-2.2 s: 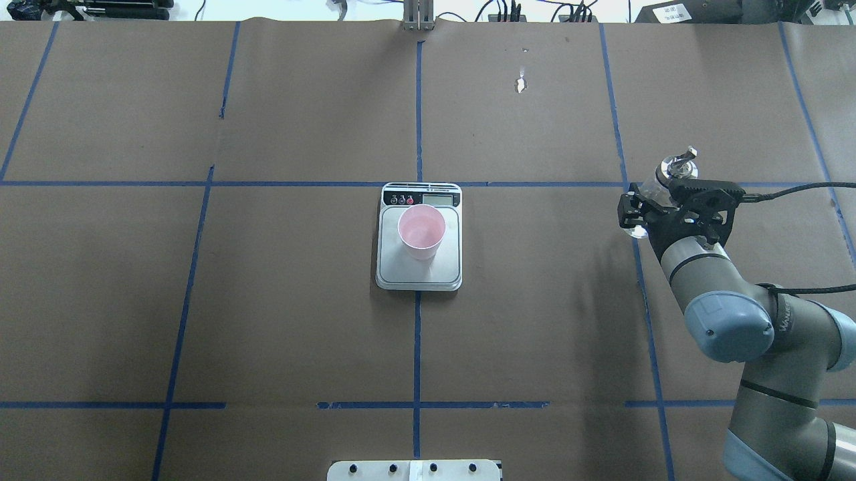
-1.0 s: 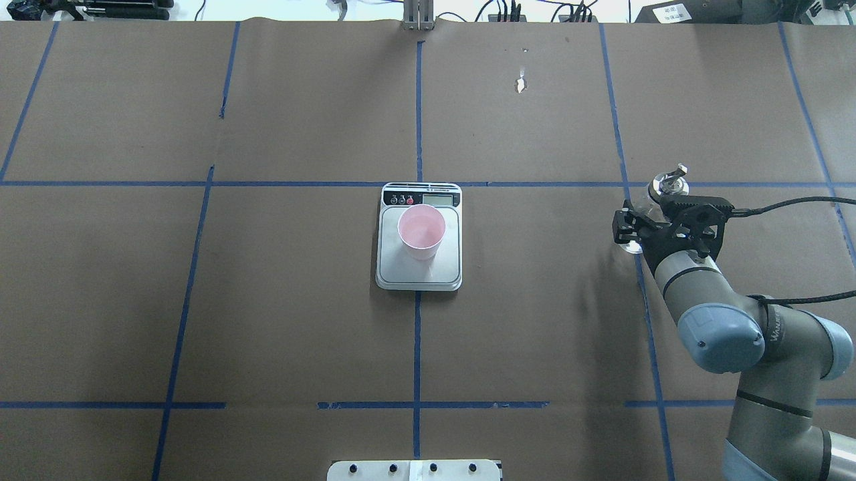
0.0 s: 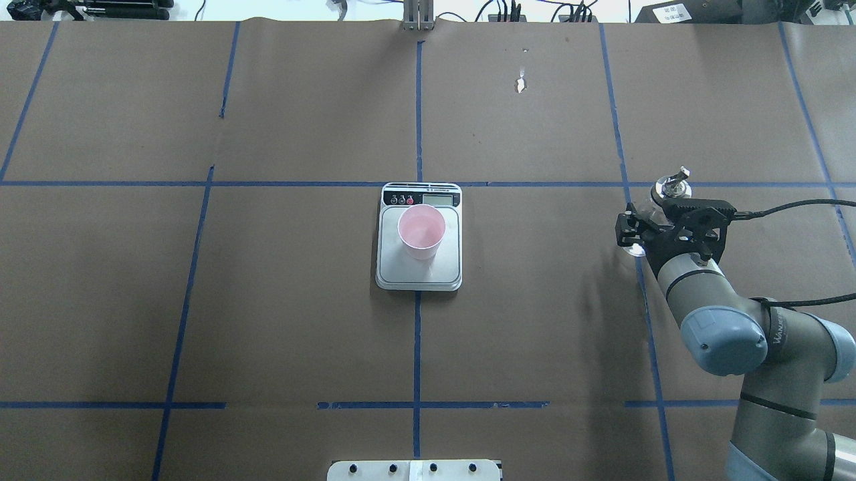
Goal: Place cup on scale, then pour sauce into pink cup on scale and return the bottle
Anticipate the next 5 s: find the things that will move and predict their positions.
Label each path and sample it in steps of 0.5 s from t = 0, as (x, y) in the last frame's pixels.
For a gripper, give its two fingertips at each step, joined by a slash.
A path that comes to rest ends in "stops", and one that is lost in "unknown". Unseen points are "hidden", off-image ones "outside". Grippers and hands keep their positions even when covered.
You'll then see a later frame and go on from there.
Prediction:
robot's right gripper: (630, 207)/(666, 209) (630, 207)/(666, 209) (631, 208)/(668, 210) (629, 210)/(669, 212) (623, 212)/(675, 214) (628, 217)/(680, 219) (636, 236)/(689, 236) (661, 258)/(717, 257) (698, 266)/(759, 265) (781, 219)/(848, 212) outside

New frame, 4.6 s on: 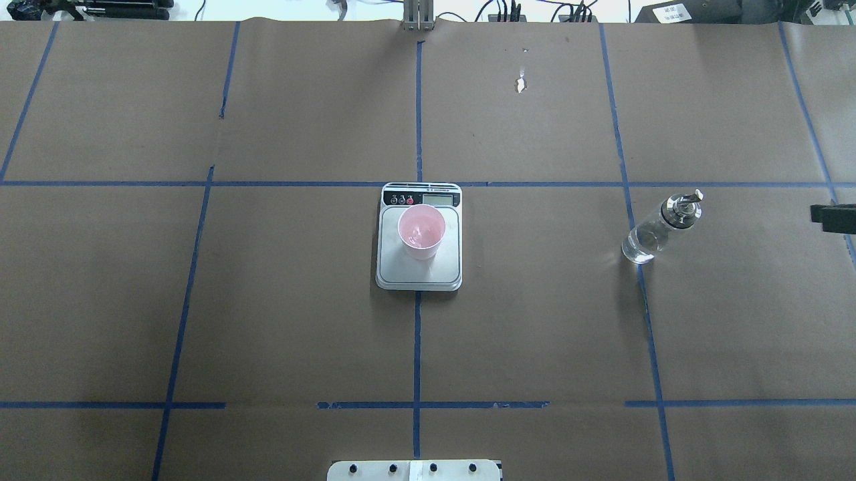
robot's right gripper: (814, 213)/outside outside outside outside outside outside outside outside stops

